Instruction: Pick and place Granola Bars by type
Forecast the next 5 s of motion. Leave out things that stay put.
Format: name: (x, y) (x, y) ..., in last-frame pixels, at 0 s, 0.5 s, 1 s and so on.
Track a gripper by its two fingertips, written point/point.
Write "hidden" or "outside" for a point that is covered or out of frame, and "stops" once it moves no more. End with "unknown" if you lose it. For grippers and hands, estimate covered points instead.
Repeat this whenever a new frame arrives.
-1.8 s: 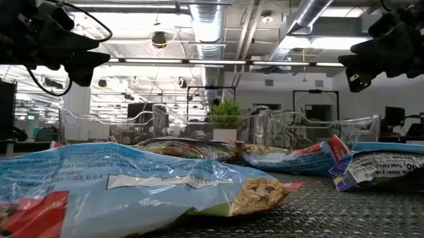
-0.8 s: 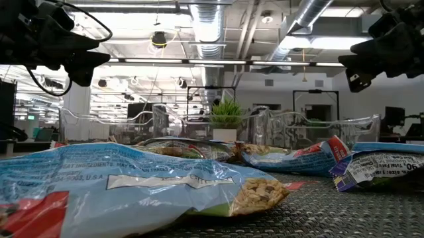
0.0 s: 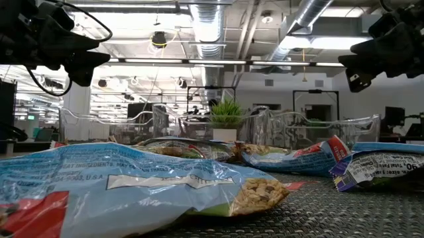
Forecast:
blue granola bar: (103, 145) (103, 145) (103, 145) (103, 145) (103, 145) (103, 145) (103, 145) (103, 145) (117, 124) (131, 98) (128, 97)
robot's left gripper: (109, 58)/(99, 47) (109, 60)/(105, 39) (117, 61)/(116, 43) (122, 82)/(129, 69) (103, 127)/(114, 122) (96, 136)/(110, 133) (87, 155)/(109, 153) (92, 156)/(105, 155) (107, 139)/(111, 138) (137, 81)/(139, 80) (118, 97)/(120, 96)
robot's right gripper: (350, 52)/(340, 61) (350, 52)/(340, 61) (350, 52)/(340, 61) (349, 6)/(339, 20) (333, 11)/(328, 25) (297, 24)/(297, 35) (291, 46)/(293, 54) (291, 46)/(293, 54) (291, 45)/(293, 53) (288, 41)/(290, 49) (287, 48)/(291, 53)

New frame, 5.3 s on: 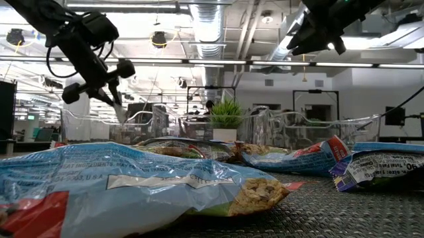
blue granola bar: (121, 113) (118, 138) (118, 141) (118, 141) (118, 141) hidden hidden hidden (118, 141) stops
blue granola bar: (132, 150) (132, 150) (132, 150) (132, 150) (131, 150) (116, 142) (122, 116) (128, 91) (123, 85) (118, 114) (122, 138)
robot's left gripper: (116, 106)/(120, 104) (140, 90)/(147, 83) (142, 61)/(149, 51) (127, 104)/(139, 93) (121, 145)/(136, 136) (129, 165)/(143, 158) (139, 154)/(144, 151) (146, 90)/(149, 88) (120, 76)/(122, 76) (117, 85)/(126, 85) (153, 77)/(158, 72)
robot's right gripper: (287, 49)/(292, 53) (287, 49)/(292, 53) (288, 50)/(293, 54) (291, 54)/(295, 58) (292, 55)/(295, 59) (291, 55)/(295, 59) (291, 55)/(295, 59) (278, 25)/(279, 32) (278, 30)/(280, 34) (278, 33)/(281, 37) (278, 33)/(281, 38)

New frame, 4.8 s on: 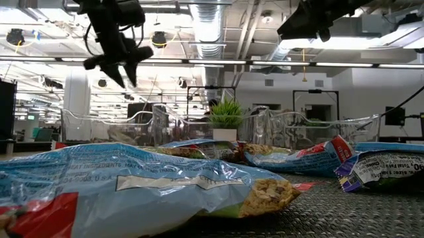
robot's left gripper: (128, 88)/(137, 86) (179, 56)/(180, 48) (212, 101)/(210, 100) (212, 144)/(209, 146) (208, 149)/(206, 151) (207, 150)/(207, 150) (207, 149)/(207, 151) (211, 135)/(211, 139) (204, 144)/(206, 145) stops
robot's right gripper: (278, 33)/(281, 38) (279, 36)/(282, 41) (287, 41)/(287, 46) (297, 52)/(296, 57) stops

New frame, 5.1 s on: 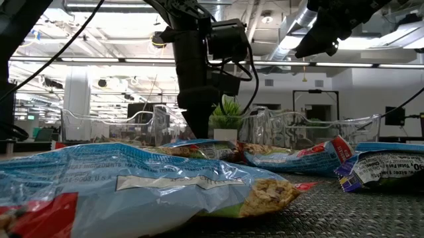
blue granola bar: hidden hidden hidden hidden (199, 131) (194, 82) (147, 82) (143, 103) (138, 124) (134, 140) (134, 140)
robot's left gripper: (203, 143)/(204, 145) (209, 129)/(209, 131) (197, 145)/(197, 150) (191, 151)/(191, 155) (199, 135)/(200, 136) (190, 76)/(191, 76) (133, 81)/(134, 82) (121, 89)/(124, 91) (131, 90)/(134, 92) (170, 67)/(166, 64) (200, 115)/(197, 113)
robot's right gripper: (296, 51)/(296, 56) (296, 51)/(296, 56) (296, 51)/(296, 56) (296, 52)/(296, 57) (294, 45)/(292, 51) (290, 25)/(287, 33) (283, 30)/(281, 37) (283, 31)/(281, 37) (283, 31)/(281, 37) (283, 31)/(282, 37) (286, 36)/(285, 43)

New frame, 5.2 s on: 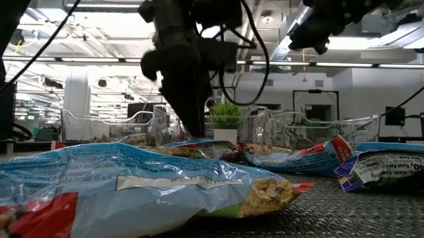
blue granola bar: (211, 153) (211, 153) (211, 153) (211, 153) (210, 150) (208, 139) (206, 128) (180, 100) (146, 101) (113, 101) (121, 139)
robot's left gripper: (201, 137)/(197, 137) (206, 139)/(203, 142) (205, 139)/(202, 142) (211, 130)/(209, 134) (205, 153)/(204, 156) (204, 153)/(203, 154) (205, 129)/(206, 129) (166, 68)/(167, 69) (108, 82)/(109, 82) (110, 100)/(112, 101) (122, 95)/(128, 97)
robot's right gripper: (291, 39)/(289, 46) (302, 34)/(297, 43) (301, 35)/(297, 44) (300, 36)/(296, 45) (300, 38)/(296, 46) (300, 38)/(296, 47) (293, 29)/(290, 38) (279, 8)/(276, 17) (276, 19)/(275, 26) (276, 22)/(276, 28) (277, 24)/(277, 30)

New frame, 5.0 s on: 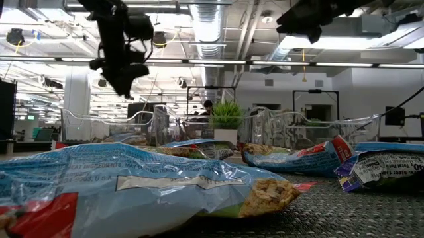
bright blue granola bar: (392, 152) (392, 152) (392, 152) (392, 152) (386, 147) (357, 120) (328, 94) (319, 87) (315, 96) (312, 140) (315, 145)
robot's left gripper: (122, 95)/(128, 97) (162, 42)/(164, 37) outside outside outside outside outside outside outside outside outside
robot's right gripper: (277, 24)/(277, 30) (291, 17)/(291, 24) (333, 46)/(337, 54) (358, 103)/(367, 106) (378, 150)/(388, 148) (386, 161)/(390, 160) (328, 111)/(329, 111) (298, 67)/(298, 67) (309, 84)/(310, 84) (291, 80)/(298, 83) (301, 52)/(308, 62)

